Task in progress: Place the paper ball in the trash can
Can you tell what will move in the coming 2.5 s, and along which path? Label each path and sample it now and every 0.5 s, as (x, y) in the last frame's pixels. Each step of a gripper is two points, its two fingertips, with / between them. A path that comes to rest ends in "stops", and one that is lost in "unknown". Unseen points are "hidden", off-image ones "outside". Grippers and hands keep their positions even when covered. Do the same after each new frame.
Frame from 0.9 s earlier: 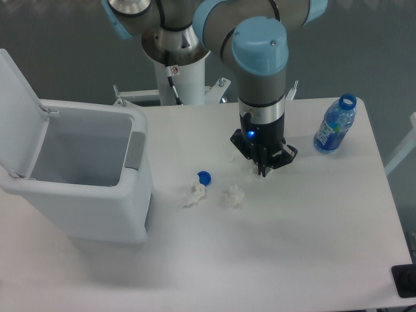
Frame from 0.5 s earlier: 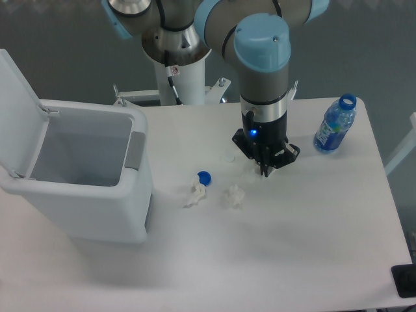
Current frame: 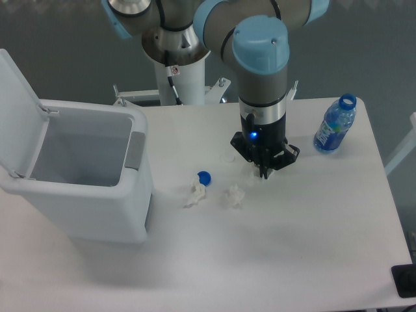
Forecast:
white crumpled paper ball: (253, 175) (242, 168) (216, 146) (162, 131) (108, 142) (100, 175)
gripper: (266, 176)/(266, 176) (259, 164)/(259, 164) (238, 142)/(238, 142) (190, 121)/(190, 121) (111, 125)/(111, 125) (92, 129)/(68, 123)

